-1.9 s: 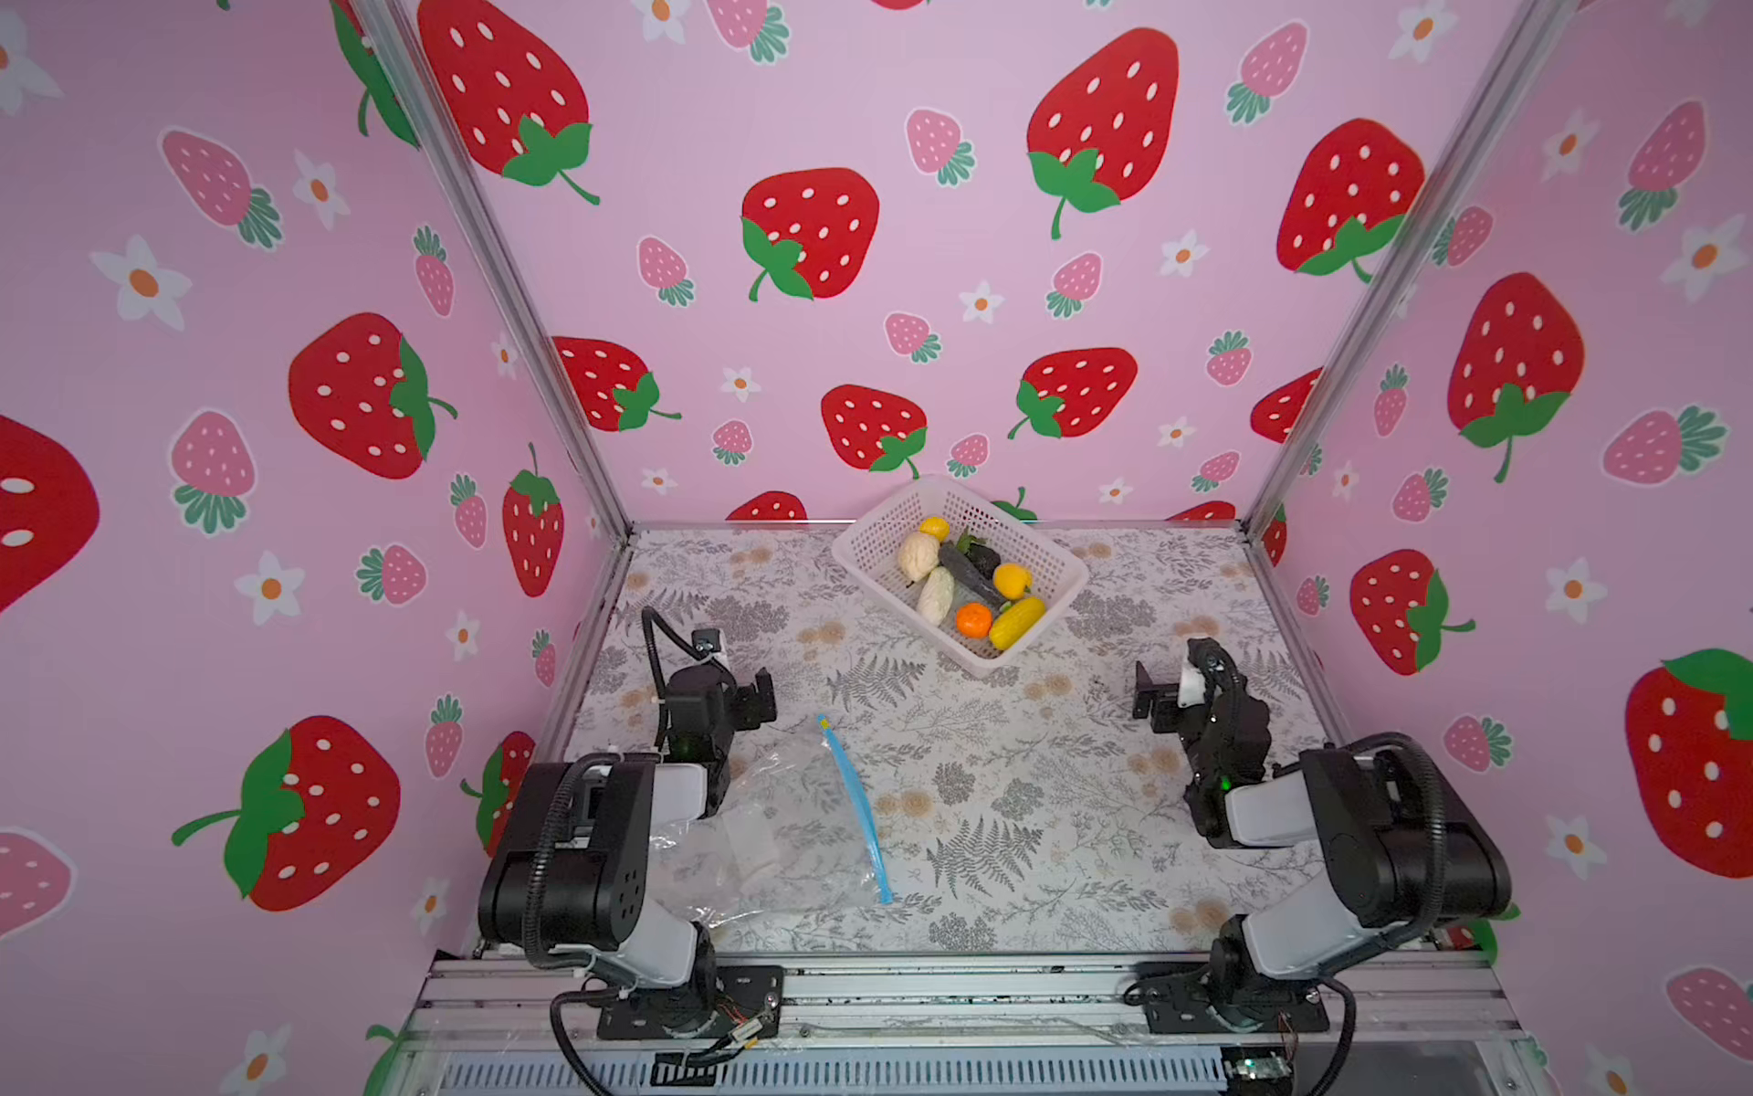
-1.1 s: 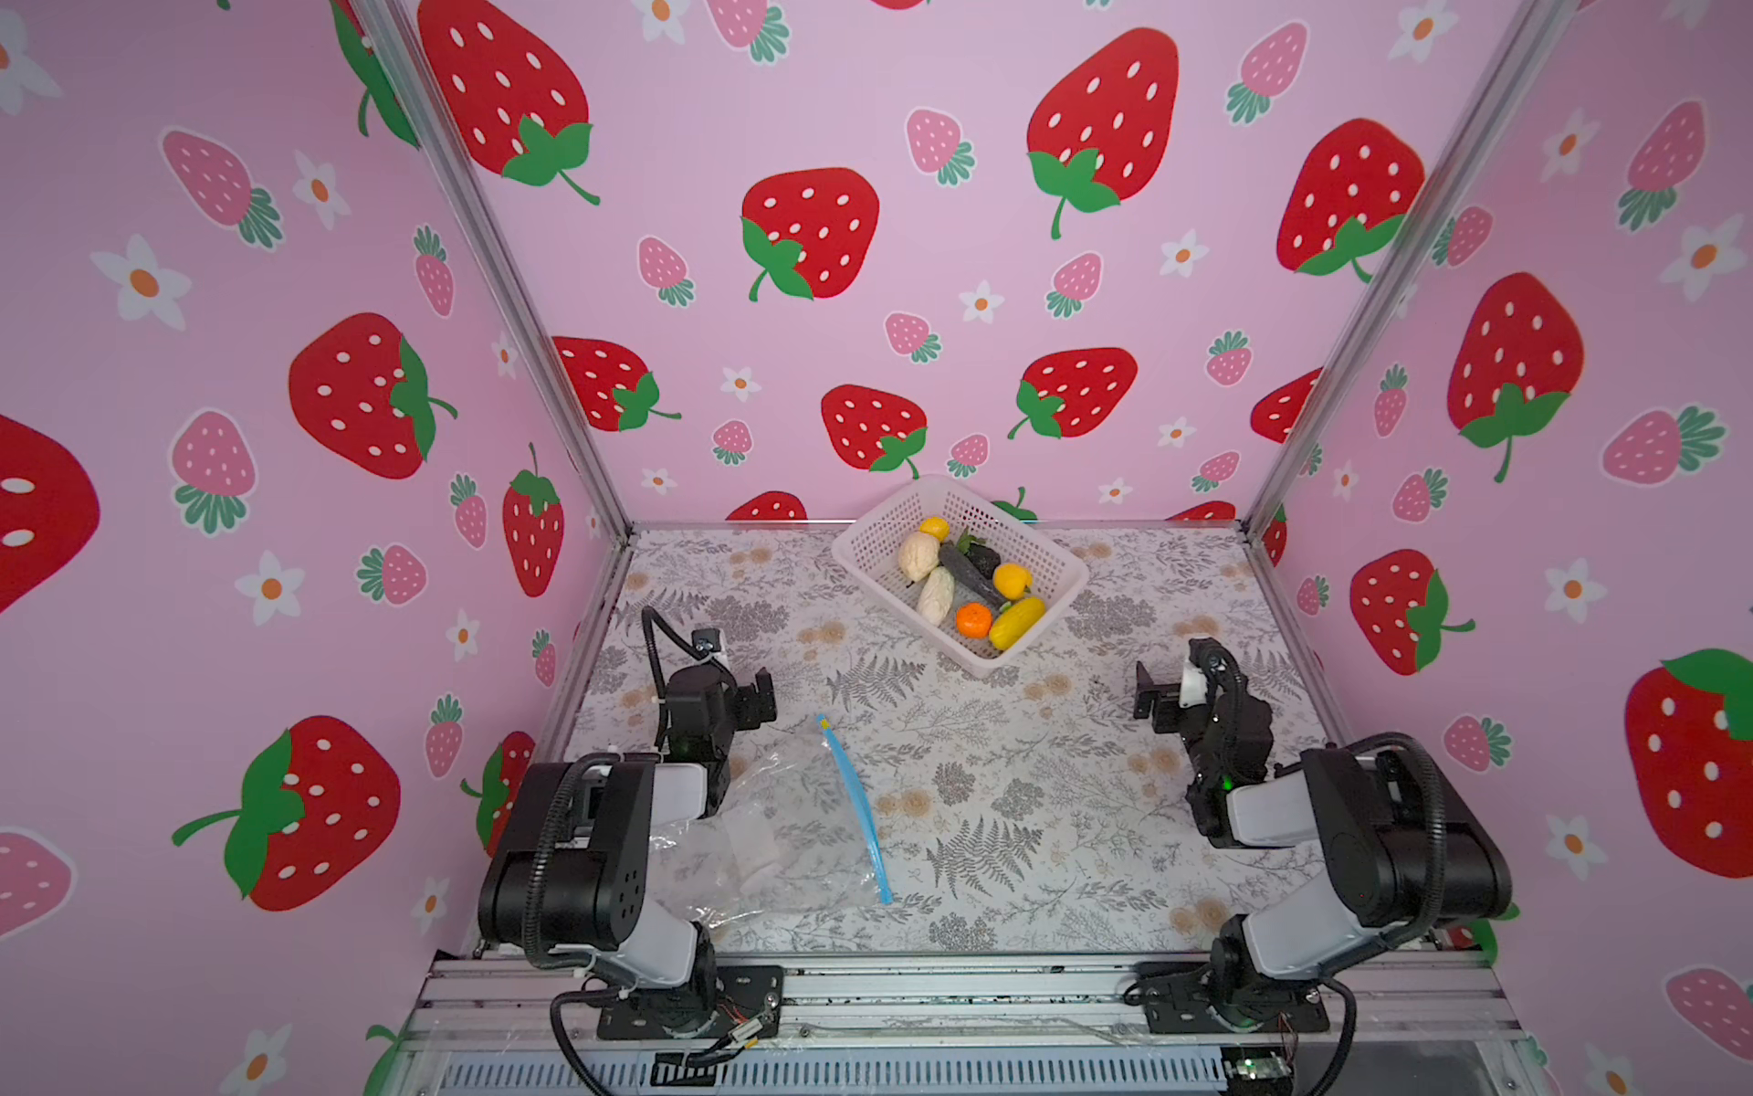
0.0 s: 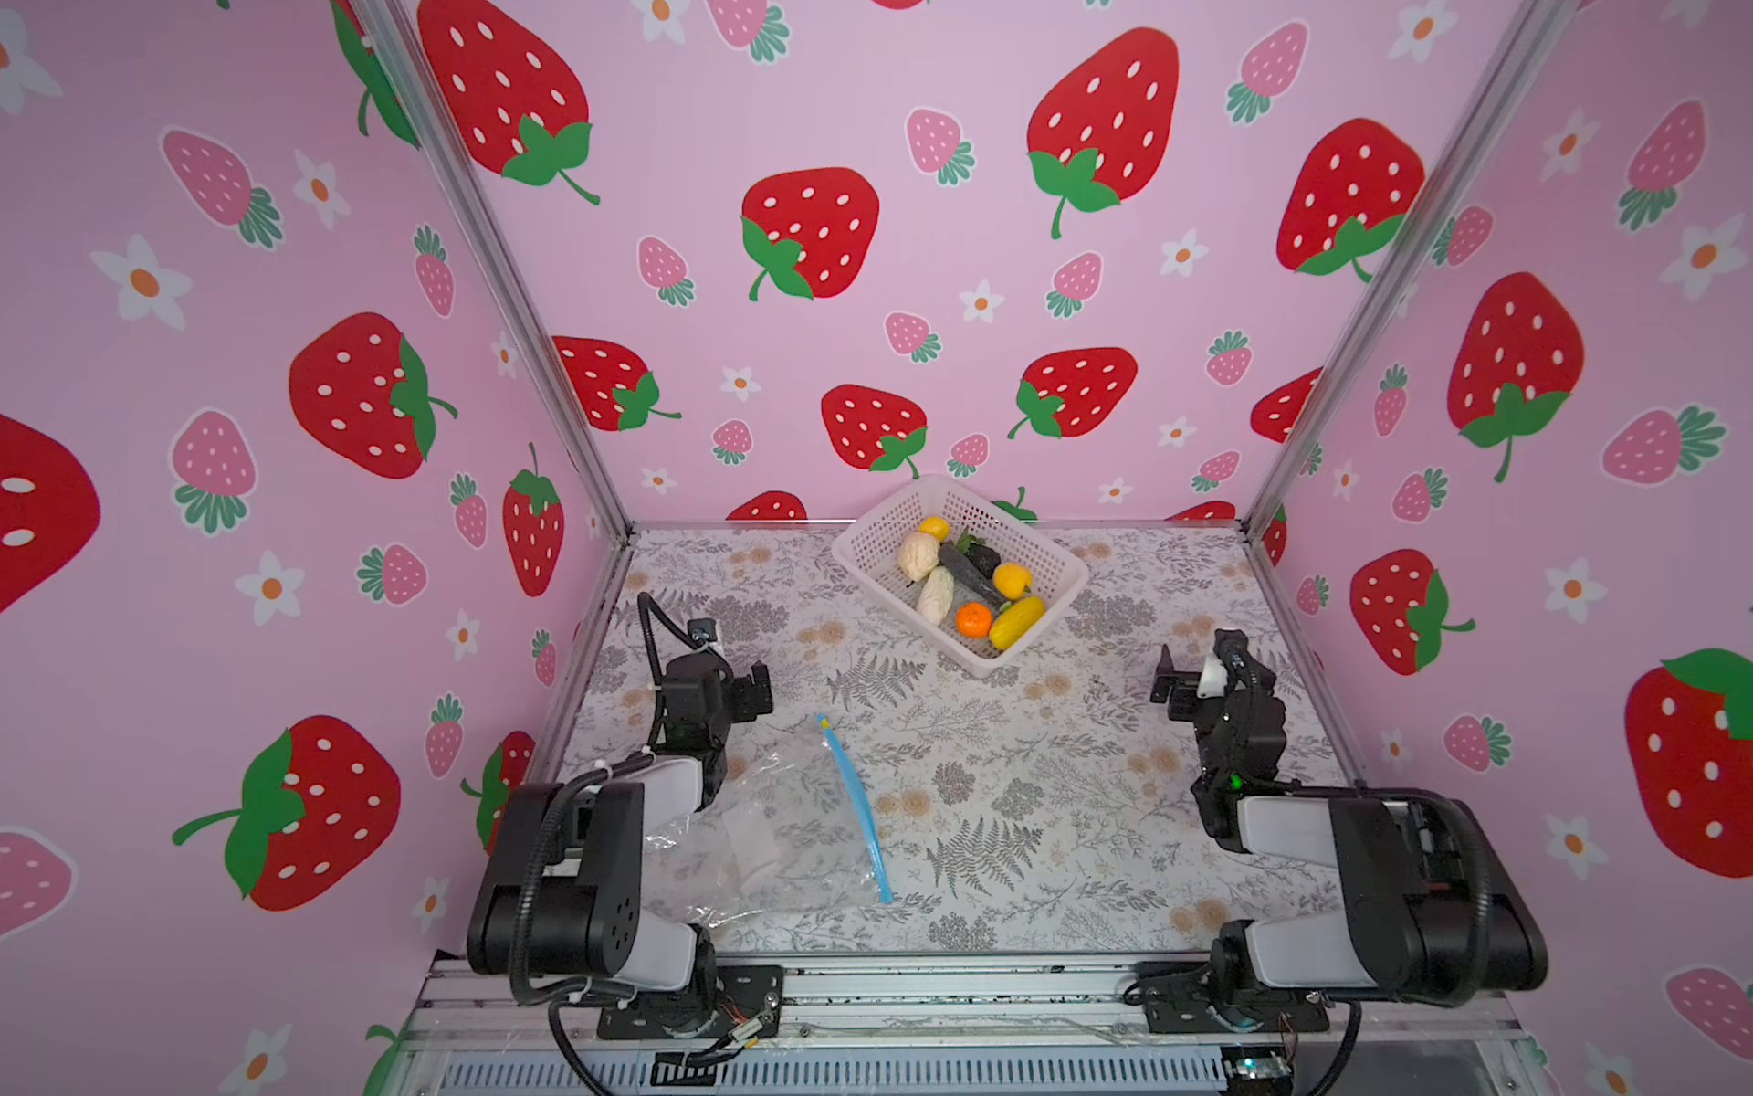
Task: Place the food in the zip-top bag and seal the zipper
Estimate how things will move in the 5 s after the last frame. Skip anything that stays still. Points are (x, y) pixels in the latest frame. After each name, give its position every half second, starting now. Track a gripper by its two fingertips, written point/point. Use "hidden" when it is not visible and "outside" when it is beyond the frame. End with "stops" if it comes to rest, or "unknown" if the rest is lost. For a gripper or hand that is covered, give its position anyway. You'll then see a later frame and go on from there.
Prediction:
white plastic basket: (959, 570) (959, 570) (959, 570) (960, 570) (977, 575) (994, 581) (994, 581) (997, 578) (999, 570) stops
orange fruit: (972, 619) (972, 619) (972, 619) (975, 619) (996, 623) (1016, 627) (1016, 627) (1021, 622) (1028, 612) stops
oblong white vegetable: (937, 595) (937, 595) (937, 595) (938, 595) (956, 601) (975, 608) stops
long yellow vegetable: (1016, 622) (1016, 622) (1016, 622) (1018, 621) (1038, 619) (1060, 619) (1060, 619) (1060, 614) (1062, 595) (1060, 583) (1056, 581)
robot's left gripper: (695, 671)/(760, 665) (747, 605)/(812, 591) (798, 653)/(850, 625) (806, 664)/(858, 634) (806, 646)/(857, 615) (855, 573)/(899, 549) (883, 566)/(922, 543) (891, 578)/(930, 554) (895, 598)/(937, 576) (902, 602)/(945, 579) (875, 602)/(920, 578)
robot's right gripper: (1166, 648)/(1237, 653) (1109, 587)/(1165, 606) (1025, 618)/(1069, 653) (1010, 628)/(1047, 653) (1060, 624)/(1098, 650) (1083, 601)/(1122, 627) (1064, 607)/(1102, 631) (1060, 598)/(1096, 620) (1063, 573)/(1102, 592) (1064, 556)/(1102, 574) (1070, 547)/(1109, 563)

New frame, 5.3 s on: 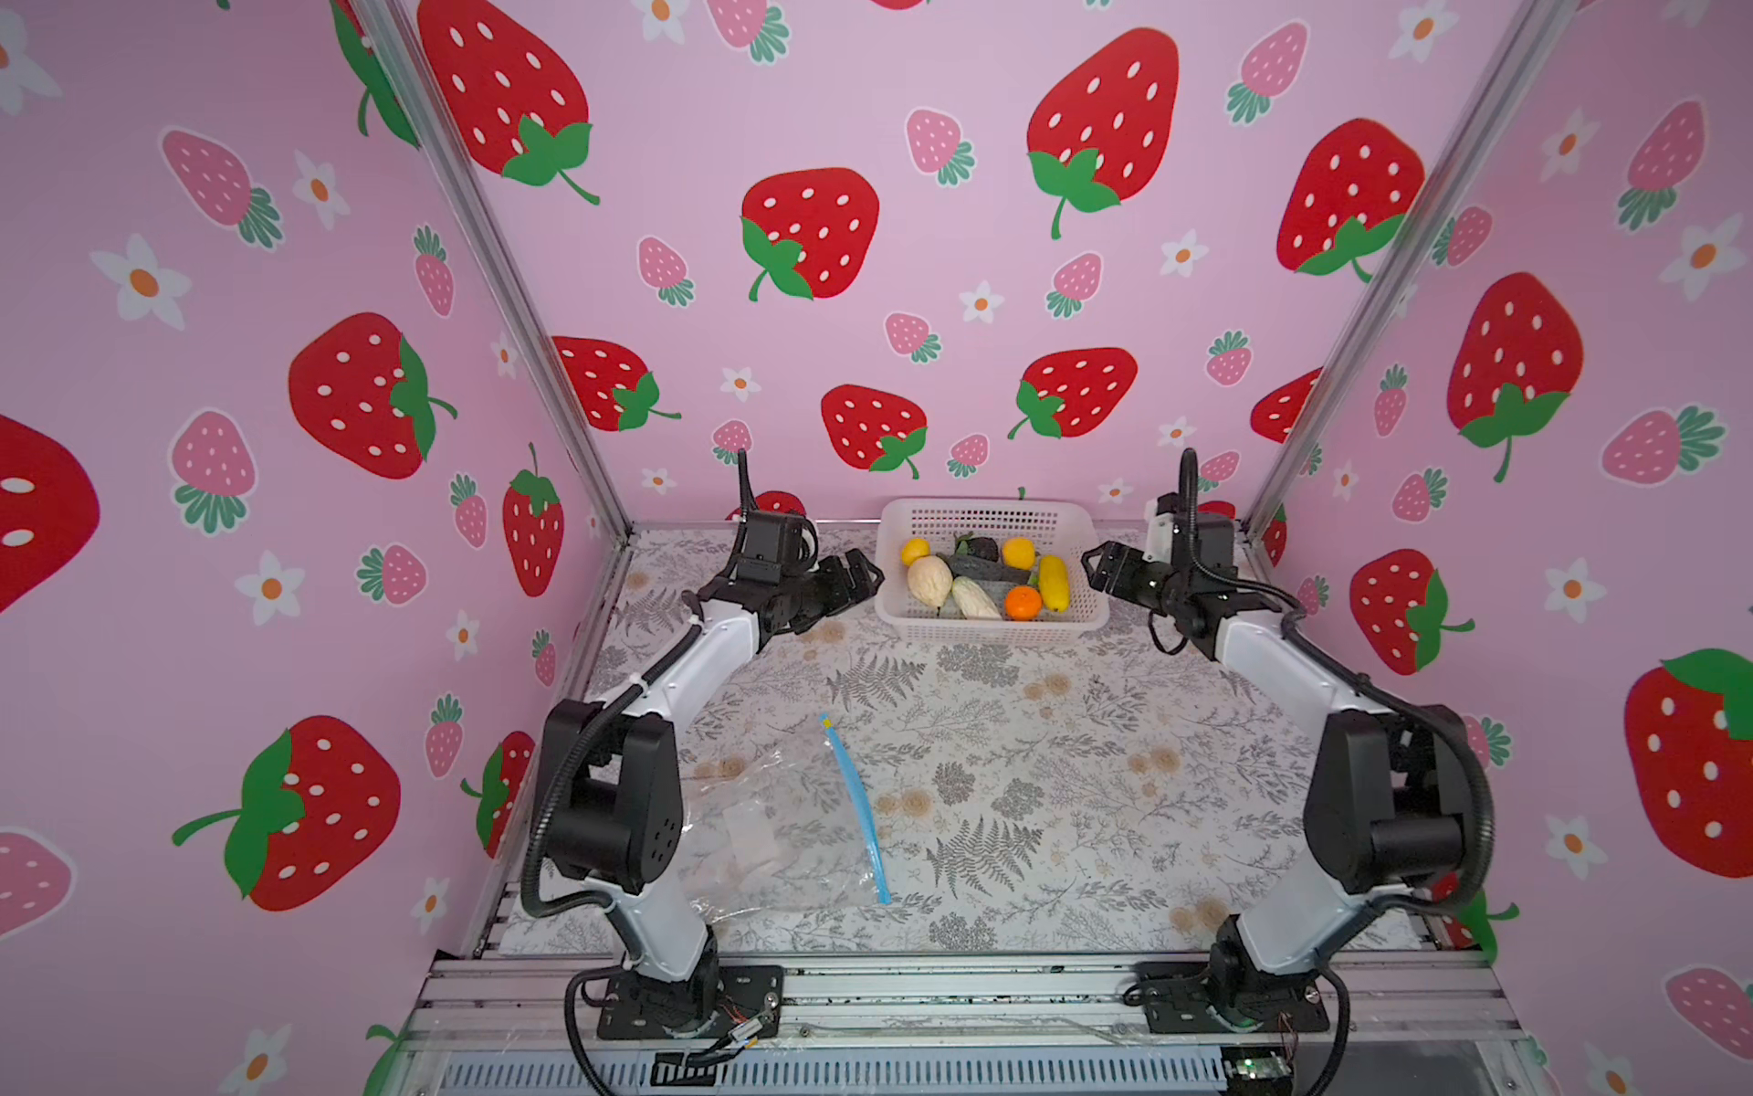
clear zip-top bag with blue zipper: (759, 830) (759, 830) (759, 830) (759, 830) (759, 830) (762, 828) (772, 808) (783, 779) (794, 753) stops
robot's left gripper: (835, 604)/(884, 578) (796, 733)/(852, 703) (780, 813)/(832, 775) (779, 813)/(831, 775) (779, 818)/(831, 780) (780, 819)/(831, 780) (783, 807)/(833, 769) (815, 744)/(866, 723) (842, 733)/(890, 726) (857, 723)/(898, 726) (867, 722)/(887, 724)
robot's right gripper: (1080, 560)/(1119, 574) (925, 741)/(950, 728) (880, 818)/(890, 804) (861, 833)/(868, 822) (858, 834)/(863, 827) (853, 834)/(854, 833) (862, 804)/(862, 803) (873, 774)/(873, 773) (874, 759)/(875, 759) stops

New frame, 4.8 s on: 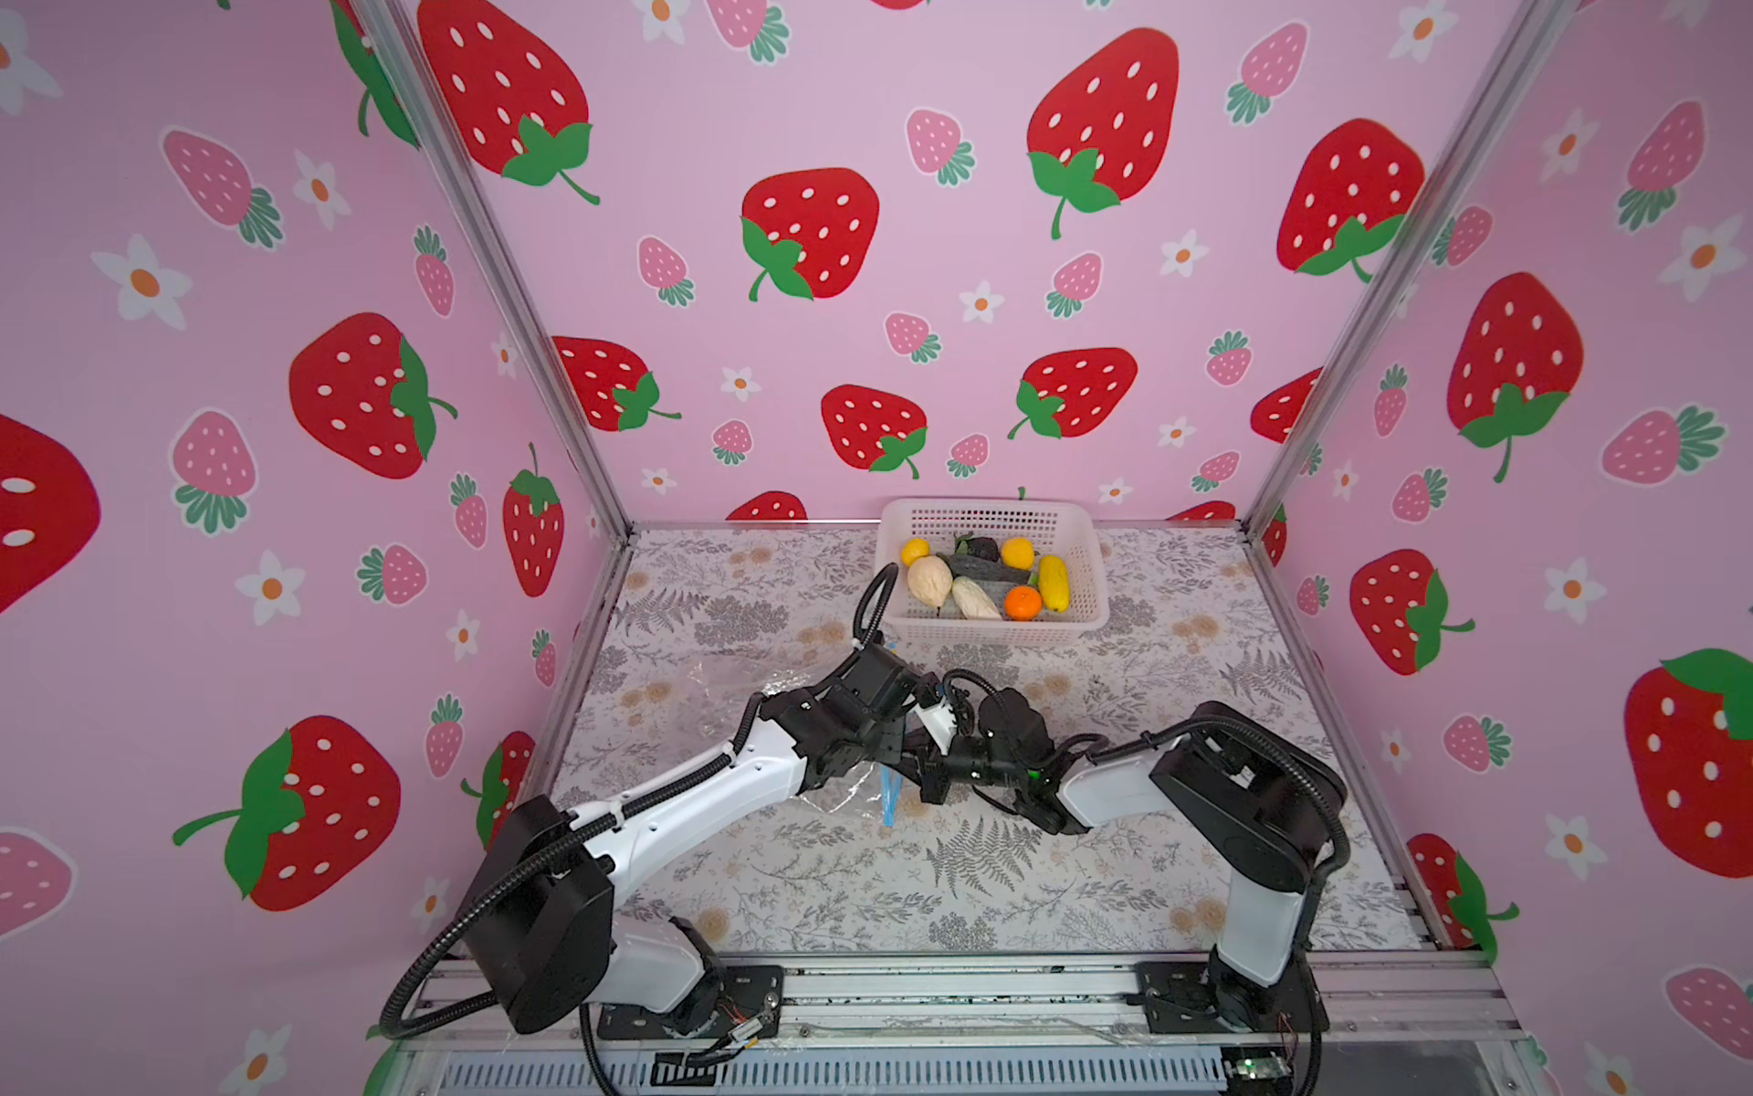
robot's left gripper: (862, 721)/(890, 725) (874, 724)/(884, 725) (879, 725)/(880, 725) (868, 727)/(869, 727) (869, 703)/(870, 702) (865, 693)/(866, 693) stops
robot's right gripper: (873, 756)/(873, 756) (868, 755)/(868, 755) (868, 756)/(868, 756) (887, 751)/(893, 743) (894, 709)/(908, 701) (900, 709)/(912, 706) (902, 706)/(918, 701) (948, 639)/(974, 631) (955, 551)/(986, 544) (972, 590)/(998, 582) (982, 619)/(1008, 609)

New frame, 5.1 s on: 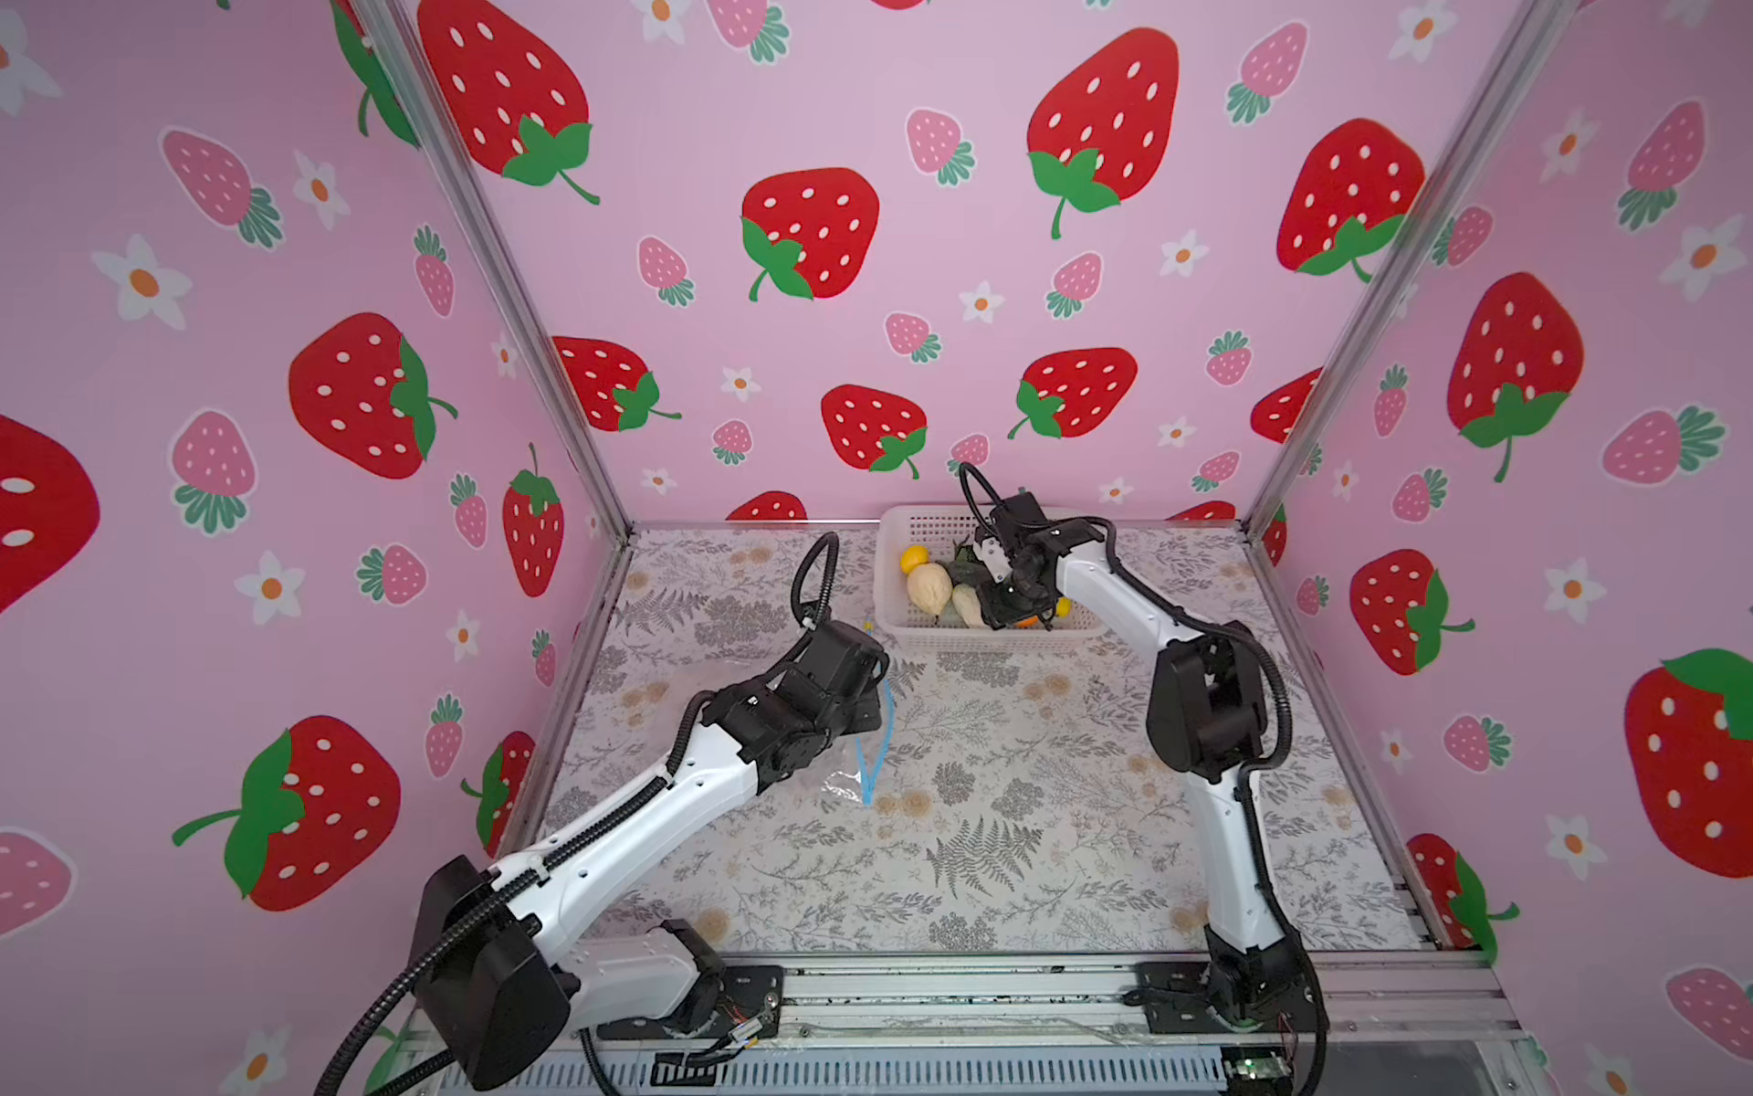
orange fruit: (1022, 614) hidden hidden hidden (1027, 647) (1028, 648) (1030, 649) (1030, 647) (1030, 638) (1032, 629) (1017, 631)
round cream pear: (929, 586) (929, 595) (929, 614) stops
oblong white vegetable: (970, 606) (973, 615) (975, 636) stops
robot's right gripper: (984, 620)/(1010, 610) (991, 633)/(1017, 624) (995, 650)/(1020, 643) (990, 660)/(1016, 652) (1006, 640)/(1040, 632) (1013, 637)/(1050, 629) (1012, 650)/(1049, 642) (1012, 650)/(1044, 643) (1014, 645)/(1044, 638) stops

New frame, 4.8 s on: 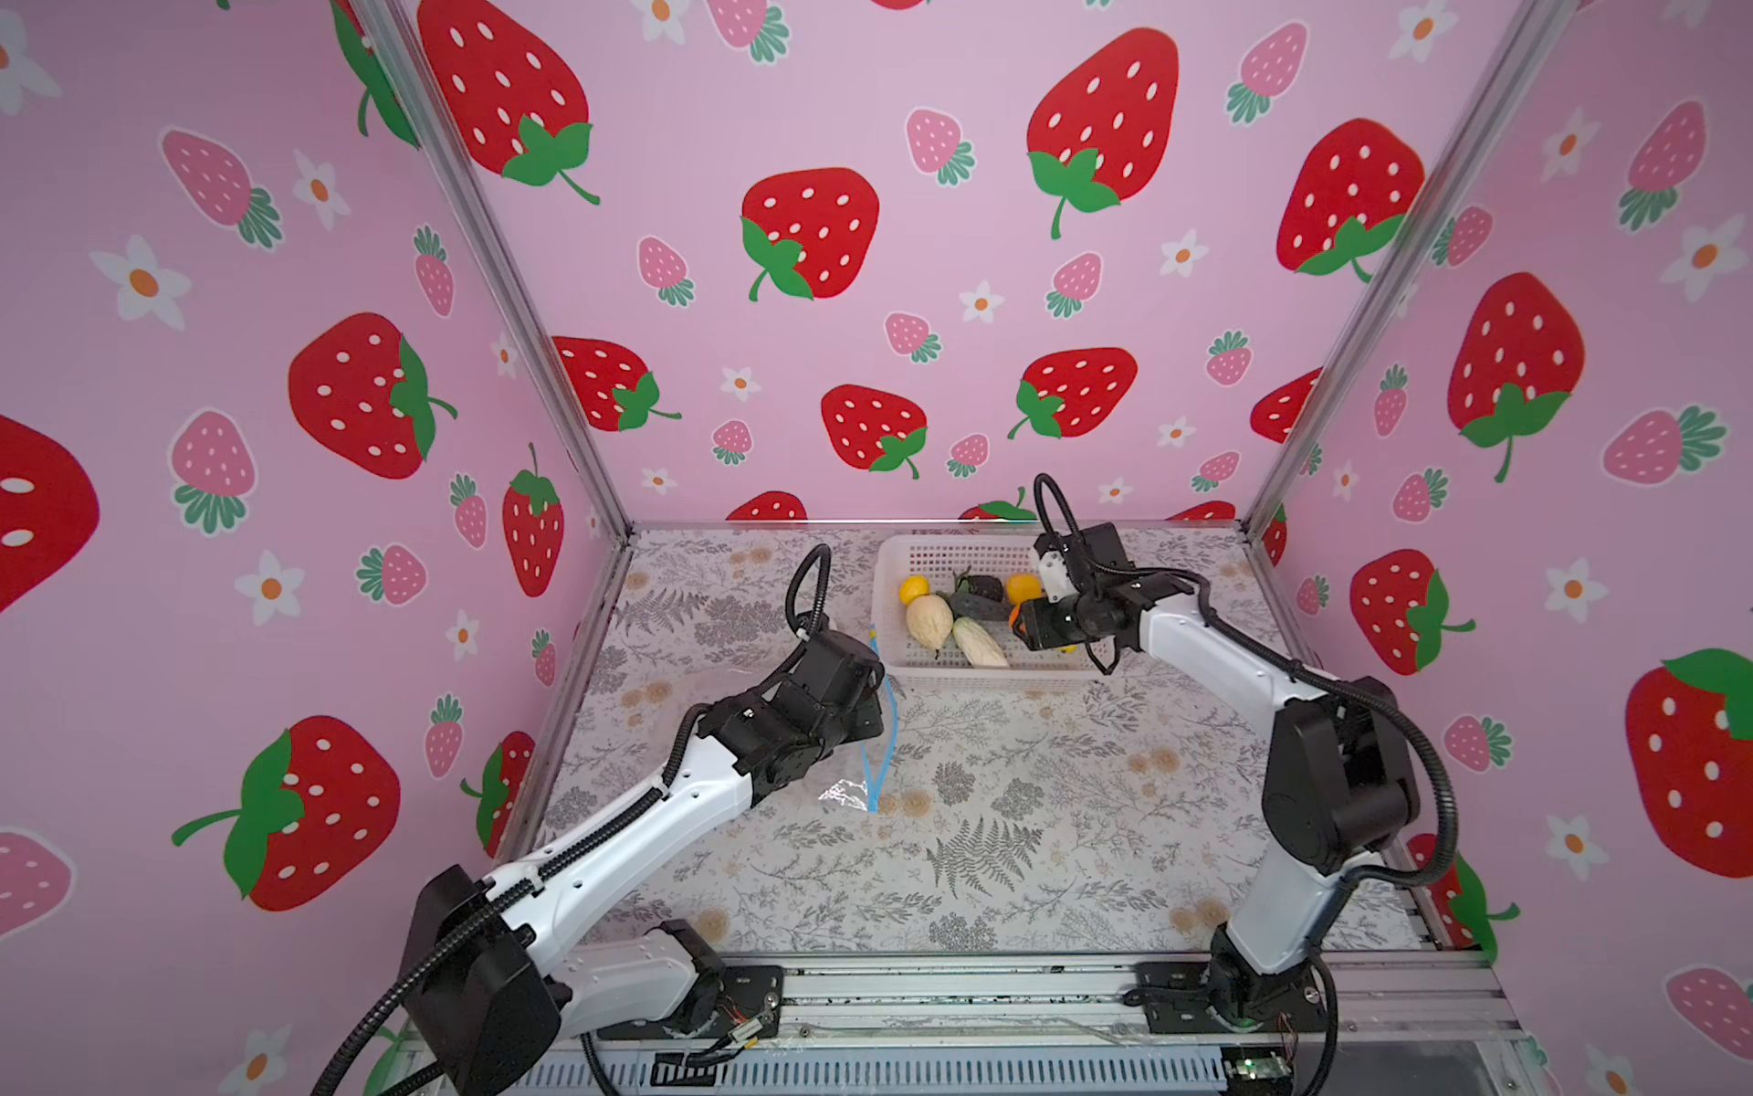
orange fruit: (1030, 622) (997, 644) (949, 660) (912, 680) (903, 695) (894, 708) (887, 718) hidden hidden hidden hidden
robot's right gripper: (1017, 628)/(1047, 623) (984, 658)/(1009, 648) (927, 682)/(946, 662) (908, 700)/(924, 678) (893, 726)/(909, 704) (889, 721)/(906, 700) (890, 723)/(914, 697) (891, 720)/(916, 694) (925, 661)/(952, 635) (946, 635)/(975, 615) (965, 642)/(991, 624)

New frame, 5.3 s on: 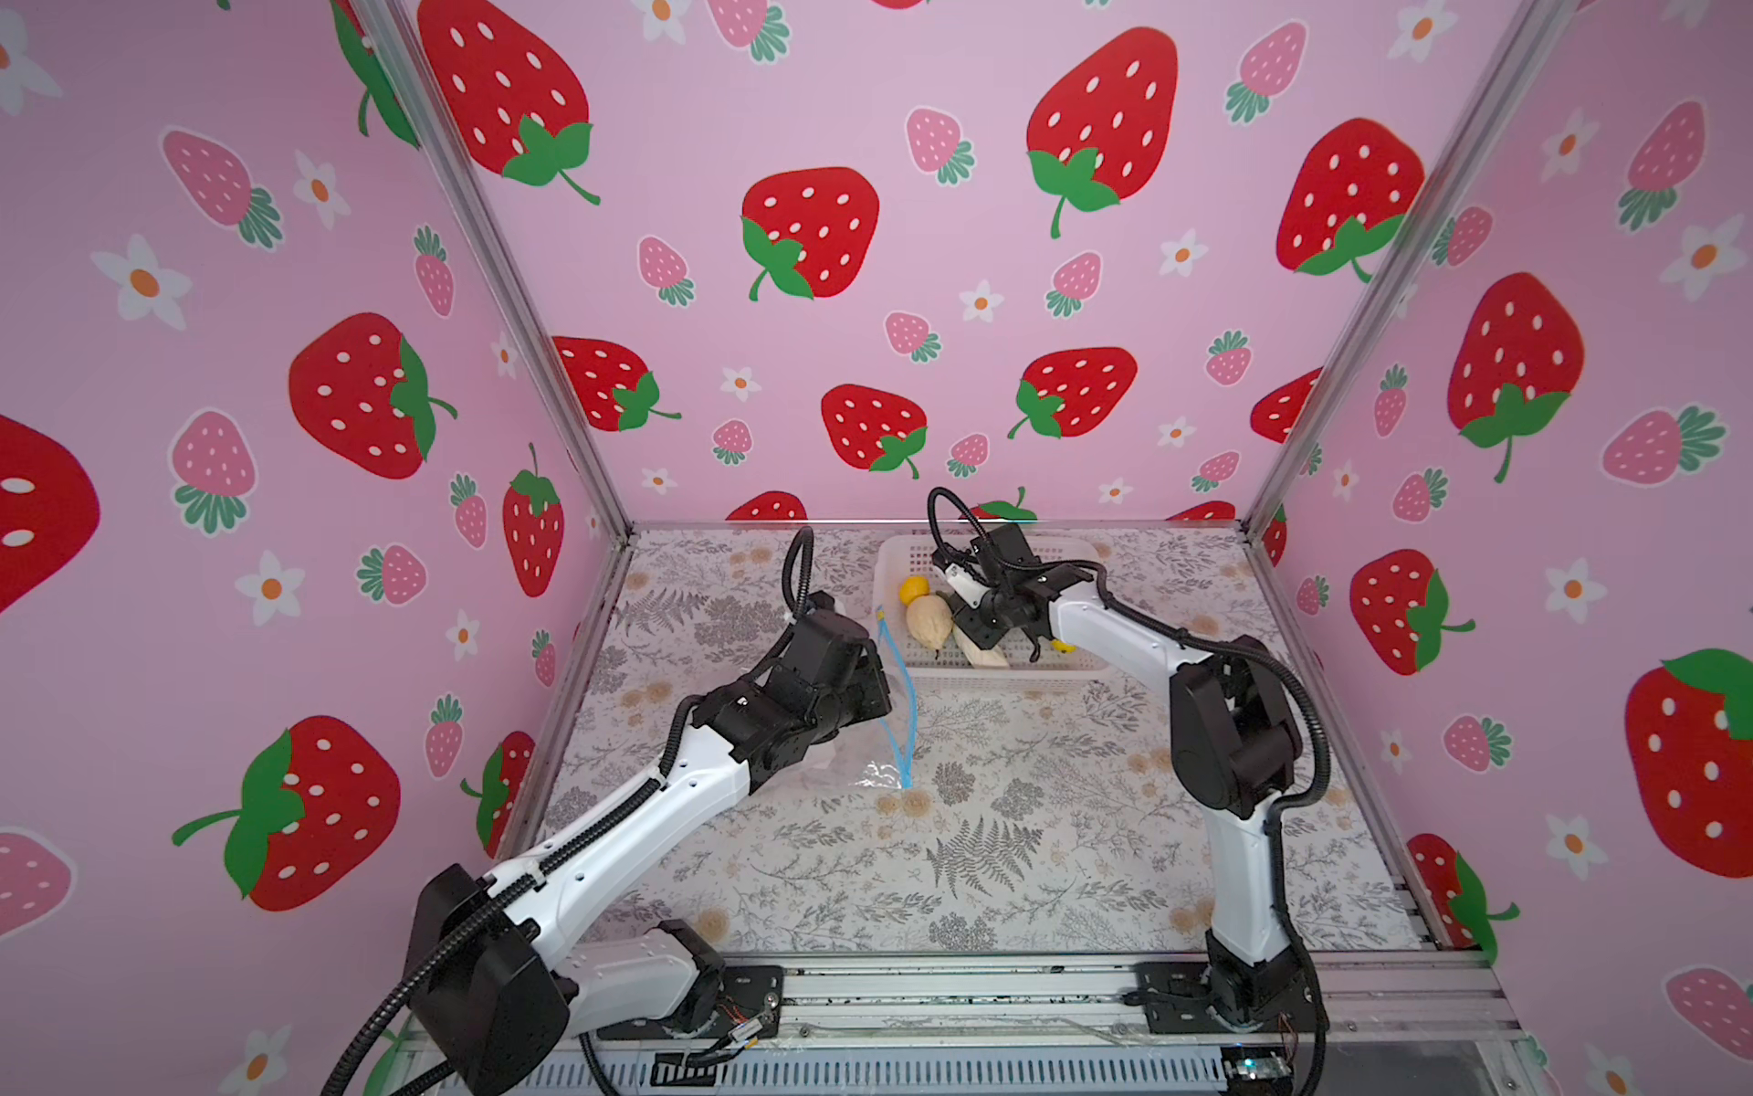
long dark eggplant: (989, 608) (989, 608) (989, 608) (989, 608) (988, 607) (986, 603) (984, 592) (982, 581) (981, 570) (985, 579) (970, 562)
robot's right gripper: (962, 625)/(984, 602) (951, 597)/(969, 570) (951, 605)/(968, 579) (958, 609)/(975, 584) (963, 602)/(975, 584) (964, 589)/(976, 574) (968, 572)/(980, 561) (964, 549)/(978, 539) (970, 537)/(985, 534) (1013, 550)/(1022, 557) (991, 531)/(994, 538)

